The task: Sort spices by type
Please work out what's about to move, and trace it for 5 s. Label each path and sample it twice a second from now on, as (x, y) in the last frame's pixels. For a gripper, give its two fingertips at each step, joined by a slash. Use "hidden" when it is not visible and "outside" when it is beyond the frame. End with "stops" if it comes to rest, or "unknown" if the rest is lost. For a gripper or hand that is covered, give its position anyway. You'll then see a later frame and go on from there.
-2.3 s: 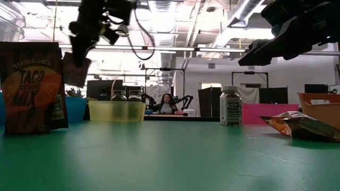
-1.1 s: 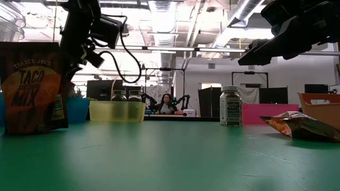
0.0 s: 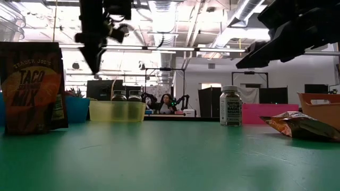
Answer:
white-lidded seasoning jar: (231, 106) (231, 106) (231, 106) (231, 106) (231, 106) (231, 106) (231, 106) (231, 106) (231, 106) (232, 106) (223, 93)
robot's left gripper: (97, 73)/(93, 74) (126, 67)/(123, 69) (136, 58)/(130, 54) (143, 50)/(147, 43) (143, 50)/(144, 44) (142, 54)/(141, 52) (154, 51)/(155, 49) (164, 41)/(169, 41) (143, 18)/(147, 15) (145, 37)/(147, 35) (144, 20)/(147, 15)
robot's right gripper: (248, 61)/(235, 68) (228, 50)/(222, 60) (214, 66)/(208, 72) (252, 89)/(255, 91) (246, 78)/(247, 78) (219, 70)/(219, 71) (224, 77)/(224, 77) (220, 81)/(219, 82) (226, 93)/(224, 93) (229, 95)/(227, 94) (227, 91)/(226, 90)

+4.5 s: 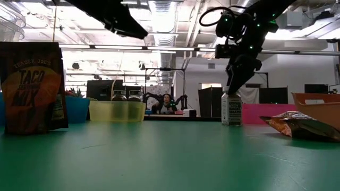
white-lidded seasoning jar: (232, 106) (223, 93) (225, 79) (242, 81) (253, 98) (255, 104) (256, 108) stops
robot's left gripper: (145, 37)/(147, 35) (144, 20)/(147, 15) (141, 24)/(144, 20) (141, 23)/(144, 20) (141, 24)/(144, 20) (140, 25)/(143, 22) (139, 26)/(143, 23) (139, 28)/(142, 25) (138, 31)/(140, 29) (136, 35)/(138, 33) (136, 35)/(138, 33)
robot's right gripper: (229, 95)/(227, 94) (227, 91)/(226, 90) (215, 62)/(219, 61) (243, 71)/(249, 69) (247, 93)/(253, 92) (249, 97)/(255, 96) (240, 86)/(244, 84) (230, 81)/(233, 80) (228, 87)/(234, 86) (228, 103)/(234, 101) (230, 103)/(233, 102)

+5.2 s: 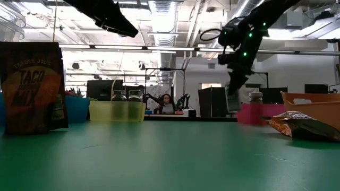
white-lidded seasoning jar: (256, 108) (256, 108) (256, 108) (253, 108) (252, 108) (252, 113) stops
white-lidded seasoning jar: (233, 97) (248, 70) (266, 83) (265, 96) (265, 99) (269, 96) (268, 104) (266, 108) stops
robot's right gripper: (230, 93)/(233, 93) (244, 68)/(250, 68) (261, 82)/(269, 80) (257, 95)/(265, 94) (258, 95)/(266, 94) (265, 95)/(271, 93) (261, 98)/(268, 96) (256, 107)/(263, 104) (256, 89)/(264, 86) (251, 103)/(251, 100) (251, 110)/(250, 107)

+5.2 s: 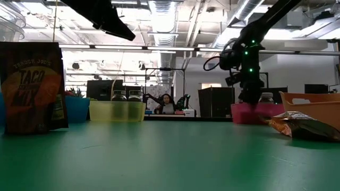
white-lidded seasoning jar: (251, 114) (250, 114) (249, 103) (248, 92) (212, 60) (207, 68) (195, 61) (194, 60) (193, 60) (192, 62) (188, 50)
robot's left gripper: (134, 38)/(135, 38) (133, 40)/(133, 40) (133, 40)/(133, 40) (133, 40)/(133, 40) (160, 53)/(162, 52) (168, 53)/(172, 49) (171, 55)/(175, 48) (183, 48)/(188, 44) (184, 49)/(186, 46) (183, 51)/(185, 48) (179, 38)/(181, 36)
robot's right gripper: (253, 111)/(251, 109) (254, 120)/(252, 119) (253, 118)/(252, 117) (242, 94)/(243, 93) (204, 57)/(207, 62) (198, 65)/(199, 71) (187, 56)/(187, 60) (187, 55)/(187, 60) (187, 54)/(186, 59) (192, 52)/(190, 57) (211, 68)/(210, 70)

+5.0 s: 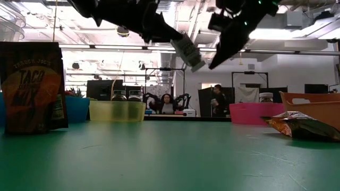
white-lidded seasoning jar: (188, 51) (193, 37) (193, 36) (196, 41) (206, 51) (211, 59) (207, 61) (204, 61) (202, 66) (205, 66) (212, 53)
robot's left gripper: (179, 39)/(181, 37) (182, 26)/(184, 22) (182, 26)/(184, 22) (181, 31)/(184, 27) (178, 39)/(181, 37) (189, 35)/(189, 49) (202, 44)/(198, 64) (199, 54)/(194, 70) (196, 57)/(193, 69) (197, 73)/(198, 78) (206, 57)/(209, 58)
robot's right gripper: (211, 66)/(210, 69) (200, 62)/(200, 64) (199, 56)/(198, 58) (201, 58)/(201, 59) (223, 65)/(221, 67) (220, 66)/(224, 73) (215, 65)/(219, 74) (215, 63)/(219, 72) (210, 51)/(213, 63) (214, 33)/(213, 39) (214, 37)/(212, 39)

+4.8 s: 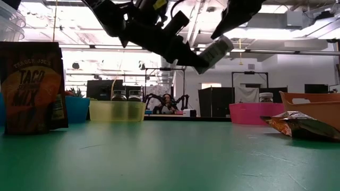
white-lidded seasoning jar: (212, 55) (210, 50) (210, 46) (209, 41) (209, 36) (224, 57) (244, 85) (249, 104) (249, 97) (236, 72) (246, 90)
robot's left gripper: (205, 62)/(207, 63) (202, 55)/(206, 55) (202, 52)/(206, 51) (204, 43)/(208, 41) (201, 51)/(207, 49) (185, 59)/(191, 57) (181, 22)/(184, 19) (170, 48)/(170, 47) (146, 32)/(148, 28) (133, 53)/(130, 46) (138, 38)/(136, 30)
robot's right gripper: (214, 38)/(212, 40) (213, 36)/(212, 39) (209, 32)/(208, 36) (209, 39)/(208, 42) (206, 43)/(205, 44) (229, 60)/(233, 60) (245, 92)/(251, 91) (247, 110)/(253, 108) (245, 90)/(251, 89) (229, 56)/(234, 57) (244, 82)/(248, 81)

